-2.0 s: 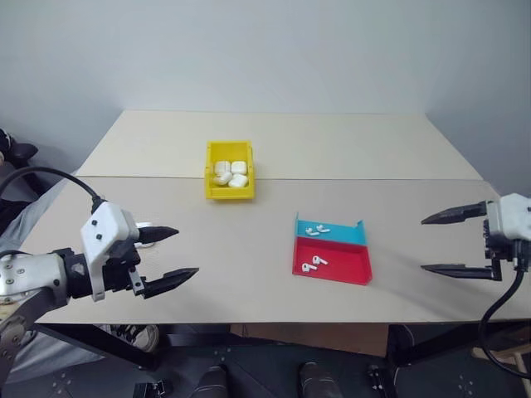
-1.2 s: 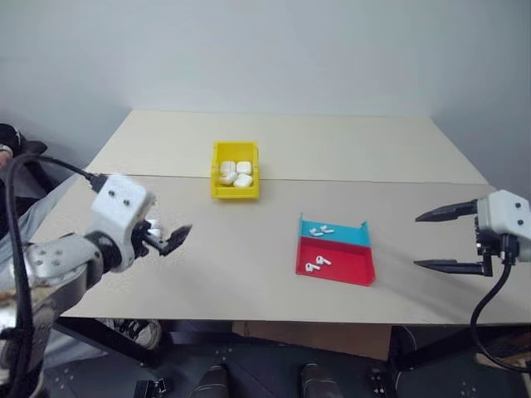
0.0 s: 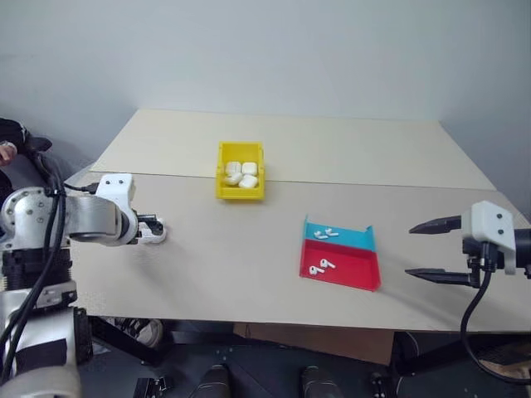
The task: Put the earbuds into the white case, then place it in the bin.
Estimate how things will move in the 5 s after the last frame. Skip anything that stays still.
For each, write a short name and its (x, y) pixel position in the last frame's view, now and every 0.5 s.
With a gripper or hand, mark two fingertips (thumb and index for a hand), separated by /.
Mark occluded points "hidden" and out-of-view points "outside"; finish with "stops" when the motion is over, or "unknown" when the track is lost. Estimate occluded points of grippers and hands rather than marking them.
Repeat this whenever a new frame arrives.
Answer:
white earbud charging case: (151, 232) (151, 232) (152, 232) (154, 232) (154, 231) hidden (240, 182) (274, 241) (253, 264) stops
left gripper: (129, 231)/(162, 230) (136, 232)/(166, 231) (139, 233)/(167, 231) (142, 234)/(167, 232) (144, 232)/(168, 230) (169, 211)/(192, 217) (230, 178)/(253, 198) (265, 231)/(287, 259) (246, 252)/(265, 282) stops
right gripper: (408, 231)/(404, 271) (415, 235)/(409, 274) (415, 233)/(408, 273) (416, 232)/(407, 270) (416, 232)/(407, 270) (414, 230)/(406, 269) (407, 219)/(403, 260) (362, 244)/(368, 284) (327, 253)/(333, 278) (314, 259)/(314, 274) (311, 265)/(312, 277)
human hand: (2, 158)/(7, 164) (3, 154)/(11, 163) (8, 158)/(18, 167) (13, 162)/(22, 173) (20, 163)/(31, 174) (23, 167)/(37, 178) (28, 172)/(46, 184) (19, 177)/(37, 188) (12, 176)/(26, 183) (9, 174)/(21, 182) (13, 174)/(27, 185)

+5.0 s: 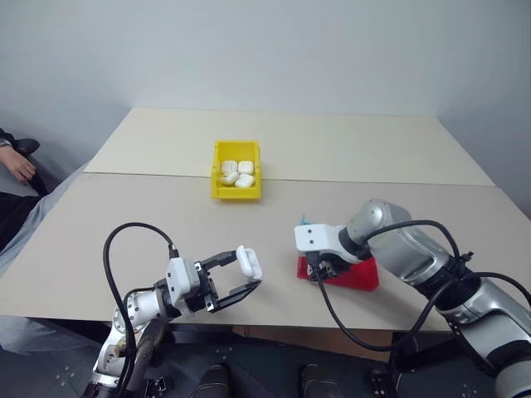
white earbud charging case: (249, 264) (248, 264) (249, 265) (249, 265) (255, 249) (267, 227) (279, 226) (279, 228) (279, 232) (273, 244) (268, 255)
white earbud: hidden hidden hidden hidden hidden (306, 191) (293, 195) (283, 213) (283, 220) (277, 233) (270, 245)
left gripper: (241, 253)/(261, 281) (241, 254)/(261, 281) (242, 255)/(261, 282) (242, 255)/(261, 283) (246, 239)/(269, 267) (258, 218)/(283, 249) (270, 216)/(296, 253) (270, 218)/(296, 254) (270, 221)/(295, 258) (265, 232)/(288, 267) (260, 244)/(281, 276)
right gripper: (311, 265)/(312, 277) (310, 265)/(311, 276) (310, 267)/(311, 274) (310, 267)/(311, 274) (309, 233)/(308, 242) (302, 183)/(299, 198) (287, 185)/(285, 205) (278, 203)/(276, 222) (283, 206)/(281, 227) (300, 209)/(299, 228) (317, 213)/(316, 230)
human hand: (13, 174)/(27, 185) (9, 174)/(21, 185) (2, 183)/(10, 189) (1, 190)/(7, 197) (2, 189)/(10, 194) (4, 185)/(14, 191) (7, 177)/(19, 184) outside outside outside outside

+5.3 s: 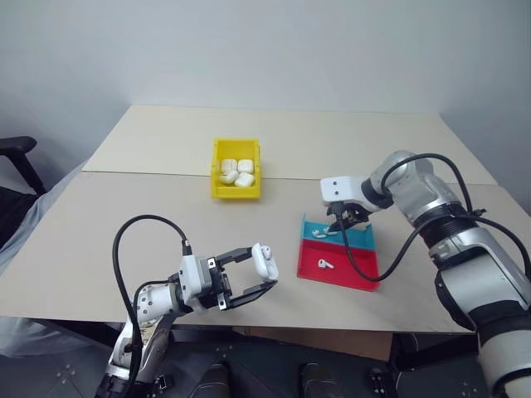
white earbud charging case: (265, 262) (264, 262) (264, 262) (264, 262) (263, 262) (263, 262) (271, 251) (281, 237) (290, 223) (293, 225) (295, 227)
white earbud: (266, 252) (266, 252) (265, 252) (265, 252) (265, 252) (265, 252) (273, 241) (283, 227) (294, 213) (297, 215) (299, 217)
white earbud: (329, 231) (327, 231) (326, 231) (325, 231) (324, 231) (324, 231) (325, 225) (326, 218) (327, 211) (309, 220) (302, 229)
left gripper: (257, 250)/(277, 281) (257, 250)/(277, 281) (256, 250)/(276, 281) (256, 250)/(276, 281) (256, 250)/(275, 281) (256, 250)/(275, 280) (263, 240)/(283, 271) (273, 226)/(294, 258) (282, 213)/(305, 246) (284, 215)/(308, 249) (286, 217)/(309, 252)
right gripper: (327, 215)/(327, 231) (325, 220)/(326, 234) (322, 226)/(324, 236) (322, 226)/(324, 236) (322, 227)/(323, 235) (322, 227)/(323, 235) (323, 220)/(322, 230) (324, 212)/(322, 223) (325, 203)/(321, 217) (308, 213)/(304, 227) (301, 222)/(297, 237)
human hand: outside outside (21, 159)/(34, 164) (20, 165)/(35, 173) (21, 170)/(37, 177) (22, 174)/(38, 182) (23, 174)/(39, 182) (25, 174)/(39, 182) (27, 173)/(40, 182) (29, 172)/(43, 181) (29, 170)/(43, 179)

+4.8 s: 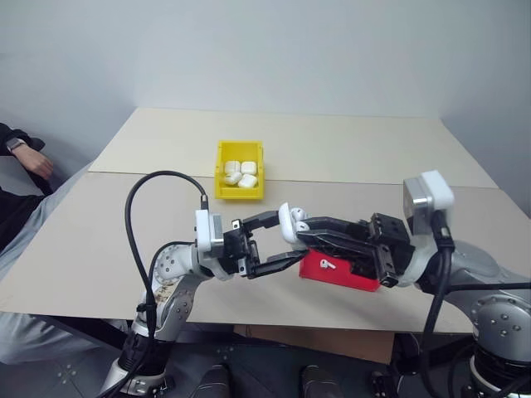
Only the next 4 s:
white earbud charging case: (295, 226) (295, 228) (301, 231) (315, 238) (314, 235) (305, 230) hidden hidden (252, 182)
white earbud: (299, 216) (298, 217) (304, 222) (316, 230) hidden hidden hidden hidden hidden
white earbud: (301, 227) (302, 232) (308, 238) (319, 245) hidden hidden hidden hidden hidden
left gripper: (285, 216)/(309, 250) (286, 217)/(308, 251) (293, 220)/(313, 254) (307, 225)/(322, 259) (305, 219)/(320, 254) (282, 201)/(298, 226) (239, 169)/(259, 175) (222, 175)/(244, 190) (207, 182)/(227, 208)
right gripper: (300, 221)/(296, 235) (304, 222)/(299, 238) (307, 217)/(304, 228) (297, 219)/(297, 223) (289, 224)/(289, 227) (308, 199)/(309, 203) (329, 186)/(329, 189) (358, 205)/(358, 208) (395, 228)/(395, 231)
human hand: (31, 171)/(46, 179) (29, 170)/(43, 178) (27, 171)/(41, 177) (27, 171)/(39, 174) (32, 169)/(44, 173) (37, 168)/(48, 174) (42, 166)/(56, 171) (46, 167)/(61, 174) (46, 169)/(64, 178)

